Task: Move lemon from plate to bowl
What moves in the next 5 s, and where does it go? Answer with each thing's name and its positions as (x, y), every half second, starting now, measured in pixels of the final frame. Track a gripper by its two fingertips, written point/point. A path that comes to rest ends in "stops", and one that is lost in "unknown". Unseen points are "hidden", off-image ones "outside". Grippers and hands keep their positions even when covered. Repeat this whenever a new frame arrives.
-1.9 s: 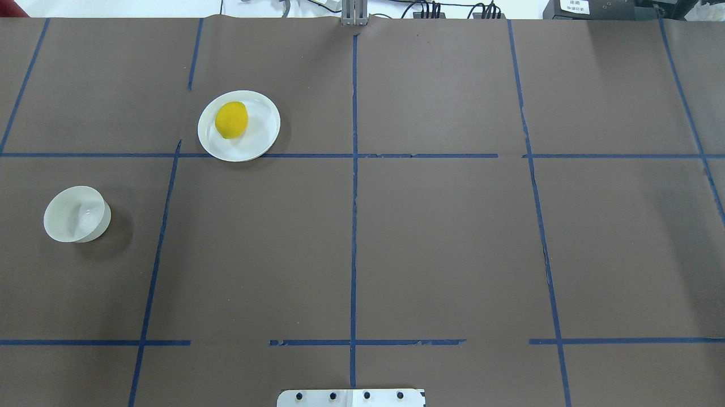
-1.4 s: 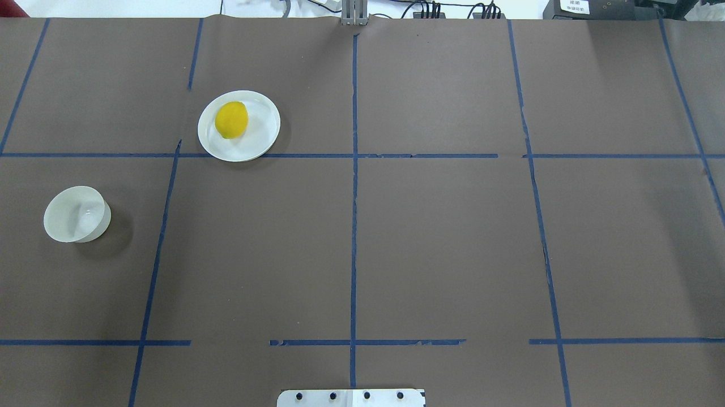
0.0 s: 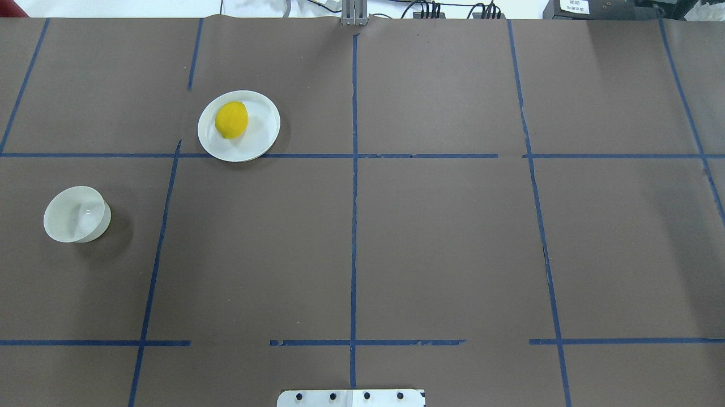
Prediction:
yellow lemon: (231, 120) (231, 120) (231, 120) (231, 120) (231, 120) (225, 118) (215, 114) (205, 111) (125, 158) (69, 203) (62, 219)
robot's left gripper: outside (106, 113)/(142, 127) (169, 85)/(205, 96) (201, 95)/(236, 106) (213, 104)/(248, 115) (216, 114)/(250, 124) (219, 118)/(246, 126) (201, 109)/(227, 115) (117, 157)/(146, 163) (53, 205)/(82, 212) (57, 217)/(86, 223)

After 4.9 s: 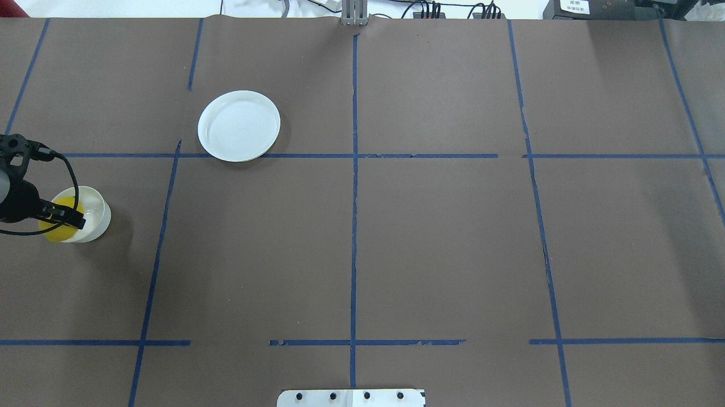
yellow lemon: (60, 219) (69, 218) (75, 217) stops
robot's left gripper: (53, 217)/(82, 223) (66, 215)/(94, 221) (67, 215)/(95, 221) (63, 216)/(94, 223) (50, 214)/(88, 223) outside/(7, 199) outside outside outside outside outside

